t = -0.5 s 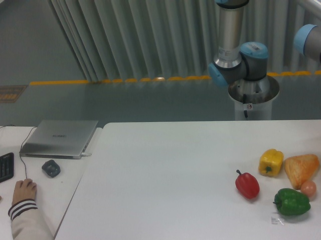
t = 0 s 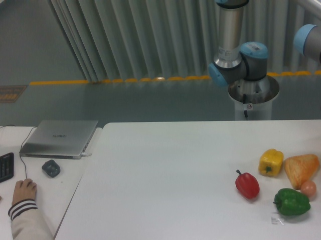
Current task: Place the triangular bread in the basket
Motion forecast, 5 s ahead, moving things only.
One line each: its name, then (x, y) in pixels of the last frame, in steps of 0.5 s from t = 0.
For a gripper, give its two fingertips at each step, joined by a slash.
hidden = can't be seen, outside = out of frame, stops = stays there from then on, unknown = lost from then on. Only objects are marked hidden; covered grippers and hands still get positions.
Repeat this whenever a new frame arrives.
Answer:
triangular golden bread: (301, 170) (301, 170) (301, 170) (301, 170) (301, 170) (301, 170) (301, 170) (301, 168) (310, 158) (319, 148) hidden
gripper: outside outside outside/(314, 130) outside/(301, 137) (320, 160)/(301, 142) (319, 165)/(300, 147) (316, 168)/(300, 152) (310, 162)/(307, 159) (315, 151)/(313, 149) outside outside

